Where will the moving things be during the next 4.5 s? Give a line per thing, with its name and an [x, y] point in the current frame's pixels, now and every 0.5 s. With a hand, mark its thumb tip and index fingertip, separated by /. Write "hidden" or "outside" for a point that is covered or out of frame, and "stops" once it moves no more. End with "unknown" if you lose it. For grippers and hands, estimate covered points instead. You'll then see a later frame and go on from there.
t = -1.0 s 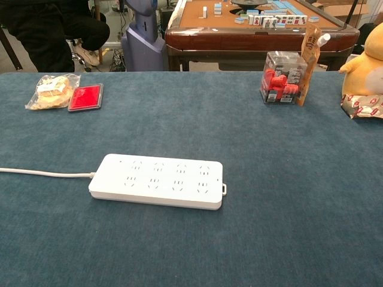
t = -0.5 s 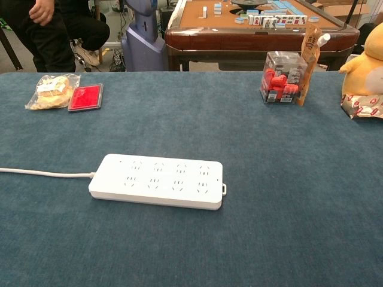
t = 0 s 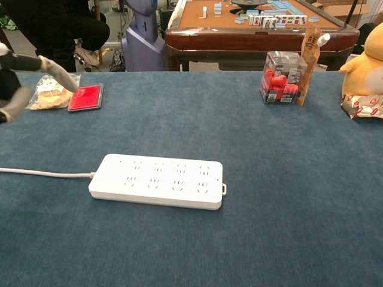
left robot hand: [27, 88]/[76, 90] [86, 123]/[128, 133] [98, 154]/[133, 161] [92, 159]/[124, 167] [87, 161]/[119, 169] [87, 164]/[119, 173] [86, 163]/[118, 170] [82, 159]/[115, 167] [39, 115]/[80, 107] outside

